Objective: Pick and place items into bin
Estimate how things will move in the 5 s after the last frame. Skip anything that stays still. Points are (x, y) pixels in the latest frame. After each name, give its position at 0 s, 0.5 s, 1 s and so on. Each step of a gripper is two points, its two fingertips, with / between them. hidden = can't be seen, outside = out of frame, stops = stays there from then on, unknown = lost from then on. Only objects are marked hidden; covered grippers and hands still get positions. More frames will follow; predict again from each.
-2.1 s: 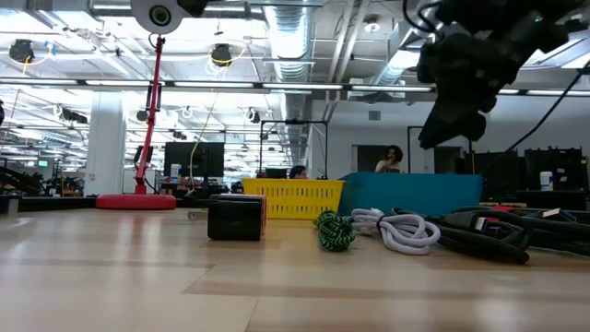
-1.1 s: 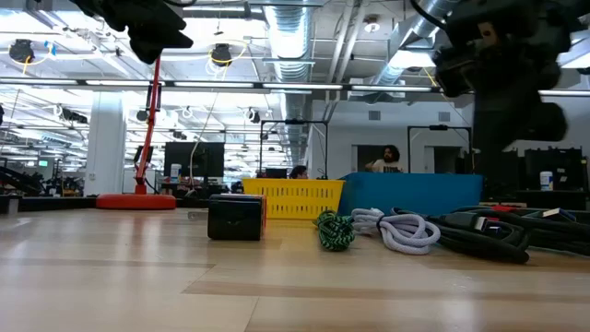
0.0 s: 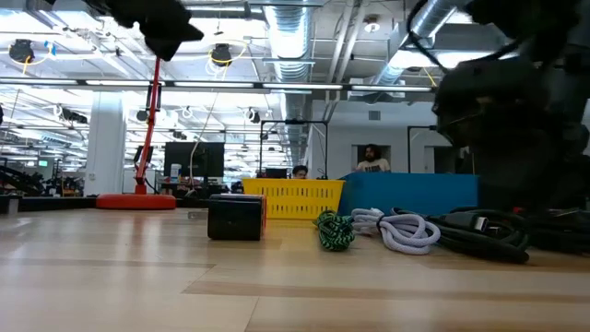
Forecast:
black cable with red tie: (542, 230) (437, 179) (323, 96) (310, 130) (296, 149) (291, 149) (285, 171) (281, 188) stops
robot's left gripper: (204, 33)/(194, 16) (199, 33)/(188, 13) (191, 24)/(176, 2) (184, 15)/outside (201, 4)/outside (201, 5)/outside (198, 13)/outside (191, 27)/(176, 13) (201, 7)/outside outside outside
robot's right gripper: (487, 239)/(501, 248) (409, 166)/(413, 168) (312, 89)/(314, 90) (303, 125)/(305, 126) (288, 154)/(290, 154) (280, 144)/(282, 144) (283, 146)/(291, 146) (322, 162)/(332, 164) (371, 163)/(386, 168) (401, 184)/(417, 186) (413, 236)/(428, 235)

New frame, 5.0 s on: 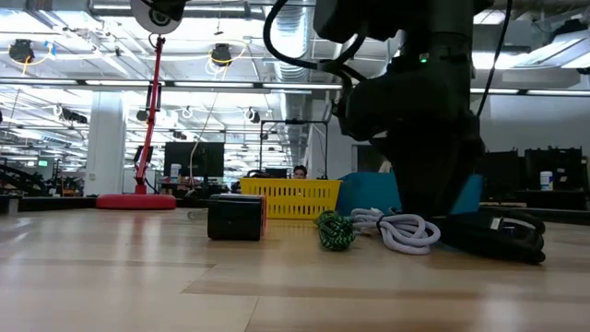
black cable with red tie: (281, 188) (281, 188) (281, 188) (281, 188) (284, 198) (287, 205) stops
thick black cable bundle: (470, 235) (444, 210) (316, 102) (290, 138) (278, 184) (283, 192) stops
white braided cable bundle: (396, 231) (397, 232) (397, 232) (397, 232) (397, 232) (397, 232) (397, 232) (397, 232) (388, 234) (365, 236) (359, 237)
robot's right gripper: (413, 236)/(428, 235) (403, 210)/(406, 210) (300, 98)/(303, 98) (274, 132)/(277, 132) (272, 140)/(285, 138) (296, 140)/(312, 141) (335, 141)/(349, 145) (345, 140)/(362, 150) (373, 165)/(387, 173) (385, 238)/(397, 243) (362, 183)/(378, 198)

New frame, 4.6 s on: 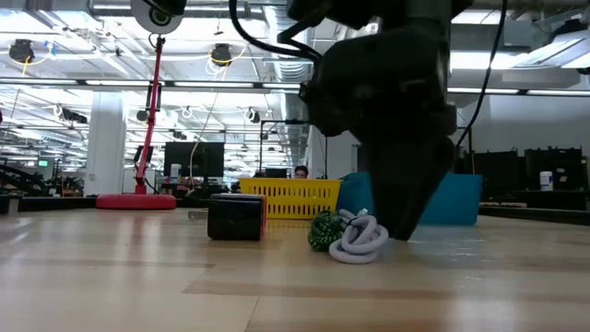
white braided cable bundle: (359, 237) (359, 237) (377, 234) (395, 221) (367, 174) (334, 146) (301, 125) (293, 163) (289, 186) stops
green and black cord bundle: (325, 231) (325, 231) (315, 231) (302, 230) stops
robot's right gripper: (387, 232)/(399, 238) (356, 187)/(373, 203) (336, 205)/(356, 217) (335, 234)/(348, 243) (335, 176)/(338, 178) (298, 110)/(298, 110) (289, 115)/(289, 115) (289, 116)/(292, 118) (306, 115)/(308, 118) (306, 105)/(314, 112) (291, 128)/(323, 149)

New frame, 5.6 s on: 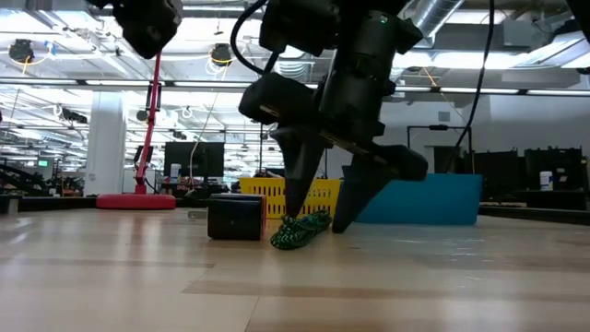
green and black cord bundle: (301, 230) (347, 222) (320, 166) (311, 149) (300, 147) (287, 168) (279, 180) stops
robot's left gripper: (173, 16)/outside (175, 31)/(158, 4) (176, 31)/(159, 4) (194, 21)/outside outside outside outside outside outside outside (254, 34)/(252, 19)
robot's right gripper: (294, 228)/(336, 241) (325, 234)/(327, 235) (302, 168)/(304, 168) (293, 134)/(293, 134) (296, 147)/(296, 147) (285, 146)/(285, 146) (288, 147)/(291, 147) (362, 113)/(360, 115) outside outside outside

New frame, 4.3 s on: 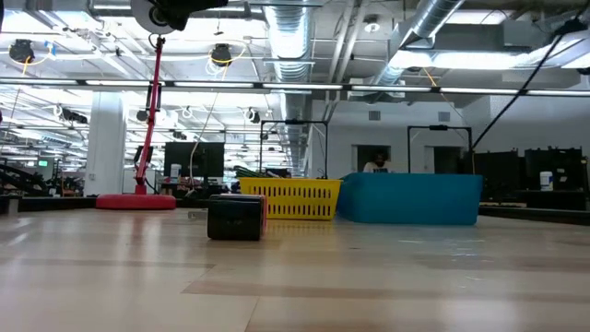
robot's left gripper: outside outside (273, 68)/(269, 54) (268, 119)/(263, 111) (260, 155)/(256, 149) (254, 180)/(249, 178) (243, 208)/(237, 208) (242, 210)/(236, 211) (244, 211)/(238, 212) stops
robot's right gripper: outside outside outside (459, 3)/(450, 14) (476, 1)/(464, 13) (486, 14)/(473, 24) (488, 19)/(475, 29) stops

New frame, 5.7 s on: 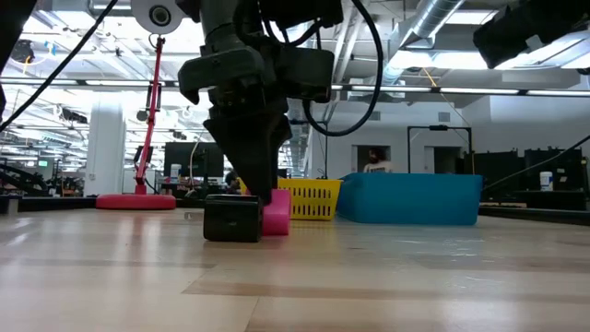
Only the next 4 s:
pink charger block: (267, 212) (280, 217) (283, 217) (289, 189) (294, 161) (297, 146) (296, 148) (298, 150) (299, 167)
robot's left gripper: (264, 217)/(258, 219) (268, 240)/(261, 242) (271, 241)/(264, 245) (301, 201)/(296, 206) (290, 164)/(284, 170) (303, 136)/(300, 144) (294, 144)/(293, 150) (297, 147)/(296, 152) (300, 149)/(299, 154)

